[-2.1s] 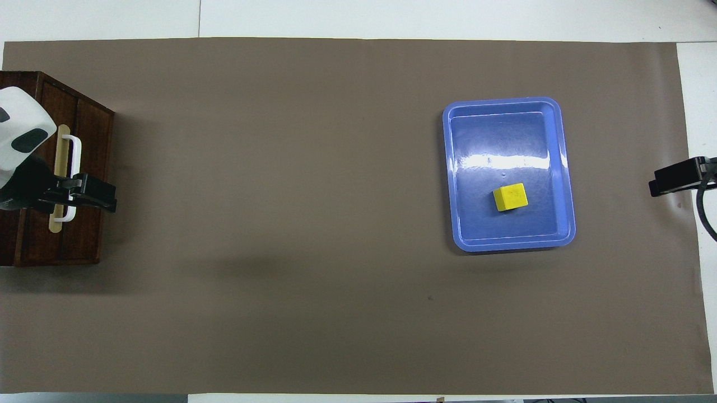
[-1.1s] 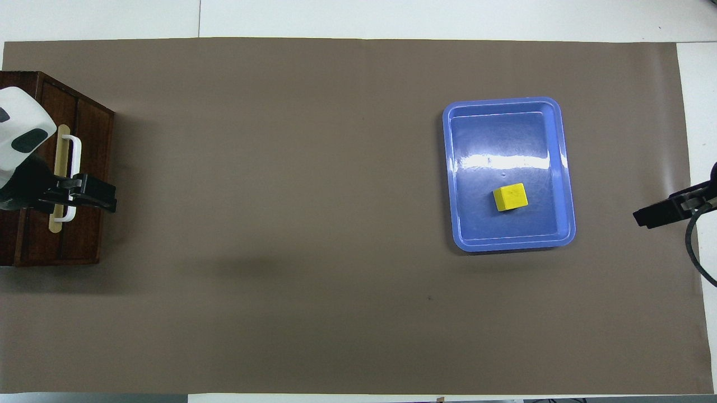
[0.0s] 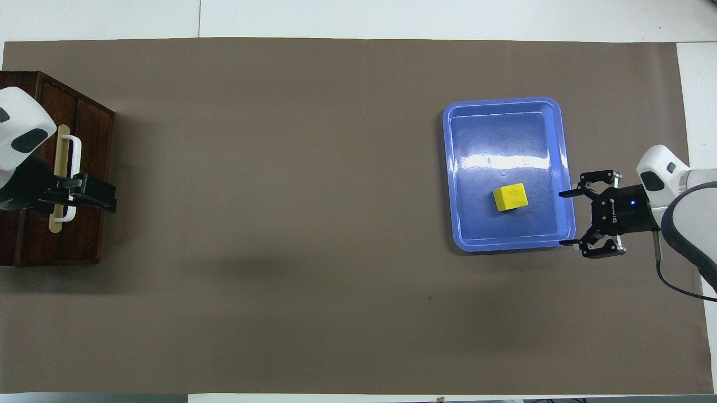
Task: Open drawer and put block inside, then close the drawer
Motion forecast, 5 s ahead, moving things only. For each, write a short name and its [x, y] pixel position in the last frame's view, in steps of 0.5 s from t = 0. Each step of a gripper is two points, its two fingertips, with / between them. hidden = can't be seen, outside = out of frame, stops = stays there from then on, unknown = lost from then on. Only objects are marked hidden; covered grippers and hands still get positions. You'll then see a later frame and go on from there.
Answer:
yellow block: [510, 197] [510, 197] [510, 197] [510, 197] [510, 197] [510, 197] [510, 197] [505, 193] [500, 185] [471, 190] [417, 200]
wooden drawer with white handle: [16, 172] [16, 172] [16, 172] [16, 172] [16, 172] [16, 172] [16, 172] [16, 172] [57, 172] [80, 172] [85, 172]
robot's left gripper: [109, 205]/[51, 206] [109, 205]/[51, 206] [140, 198]/[81, 195] [127, 173]/[63, 165] [130, 161]/[75, 159] [110, 149]/[55, 149] [120, 158]/[68, 157] [126, 157]/[75, 156] [172, 153]/[124, 154] [196, 152]/[149, 156] [197, 147]/[150, 152]
robot's right gripper: [559, 196]/[561, 241] [535, 186]/[540, 229] [519, 176]/[528, 216] [513, 174]/[524, 213] [506, 171]/[517, 209] [508, 170]/[518, 209] [509, 172]/[519, 209] [505, 179]/[511, 201] [501, 169]/[507, 193] [475, 175]/[482, 201] [408, 186]/[414, 215]

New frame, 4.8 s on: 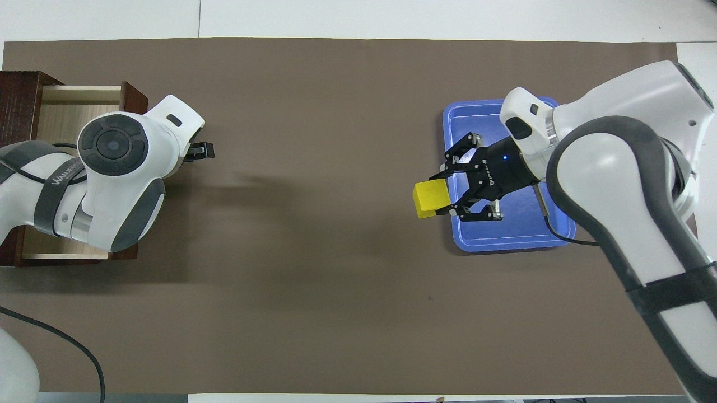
yellow block: [431, 198] [385, 204] [345, 205] [331, 207] [326, 209] [327, 209] [327, 208] [299, 203] [176, 177] [95, 169] [82, 186]
robot's left gripper: [197, 151]/[150, 155] [205, 134]/[158, 150] [232, 140]/[207, 184] [282, 178]/[276, 228] [300, 185]/[304, 237] [313, 185]/[319, 234] [315, 194]/[320, 224] [306, 190]/[311, 221] [187, 161]/[189, 194] [66, 149]/[66, 181] [69, 174]/[69, 202]
robot's right gripper: [434, 181]/[440, 210] [369, 189]/[373, 218] [341, 189]/[345, 219] [330, 192]/[334, 222] [329, 192]/[333, 223] [329, 192]/[333, 223] [329, 192]/[333, 223] [334, 178]/[340, 229] [390, 156]/[392, 207] [491, 139]/[482, 188] [568, 136]/[544, 180]

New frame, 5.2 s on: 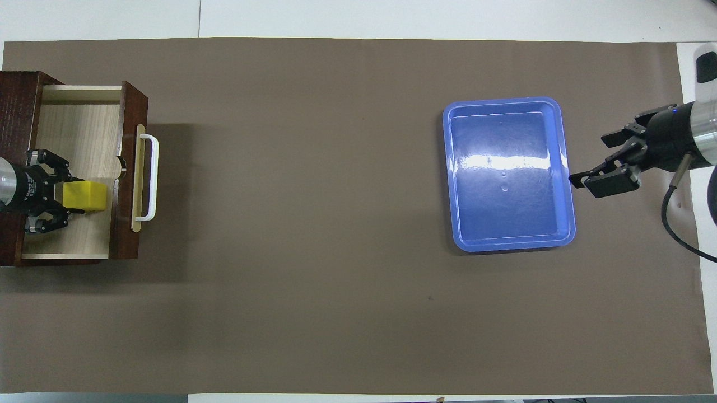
yellow block: [85, 196] [92, 197] [92, 197] [92, 197] [69, 197] hidden hidden hidden hidden hidden hidden
wooden drawer with white handle: [85, 172] [85, 172] [85, 172] [85, 172] [66, 171] [28, 170] [16, 170] stops
robot's left gripper: [76, 181]/[76, 208] [80, 169]/[79, 211] [126, 141]/[128, 191] [140, 151]/[140, 198] [110, 147]/[111, 193] [45, 148]/[46, 195] [56, 139]/[39, 189] [114, 181]/[59, 203] [121, 190]/[61, 198] [116, 189]/[55, 197] [115, 190]/[54, 196]
robot's right gripper: [607, 143]/[576, 179] [673, 165]/[624, 188] [707, 200]/[647, 202] [706, 187]/[644, 186] stops

